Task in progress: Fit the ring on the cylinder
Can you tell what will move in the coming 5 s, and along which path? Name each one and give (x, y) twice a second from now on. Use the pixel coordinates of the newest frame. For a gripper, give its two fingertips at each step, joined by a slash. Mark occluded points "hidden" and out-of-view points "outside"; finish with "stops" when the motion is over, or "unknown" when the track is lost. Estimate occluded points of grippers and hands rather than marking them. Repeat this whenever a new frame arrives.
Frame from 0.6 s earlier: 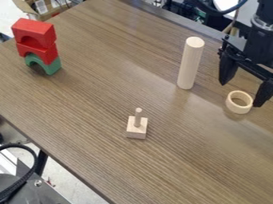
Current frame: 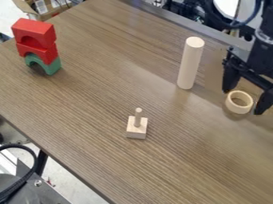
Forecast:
wooden ring: (239, 102) (239, 102) (239, 102) (239, 102) (239, 102) (242, 96) (246, 86) (248, 73) (238, 48) (229, 24) (220, 21)
black robot gripper: (225, 92)/(257, 114) (225, 92)/(256, 113) (226, 91)/(255, 111) (226, 90)/(255, 109) (226, 92)/(254, 111) (228, 88)/(256, 106) (232, 78)/(259, 95) (233, 67)/(259, 81) (223, 44)/(251, 57) (213, 21)/(243, 33) (204, 18)/(235, 29)

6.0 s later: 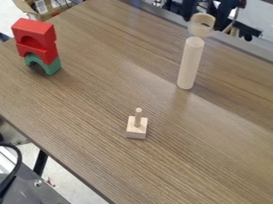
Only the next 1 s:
wooden ring: (201, 25) (199, 30) (197, 36)
black robot gripper: (186, 21)/(218, 30) (184, 26)/(215, 35) (181, 32)/(212, 40)

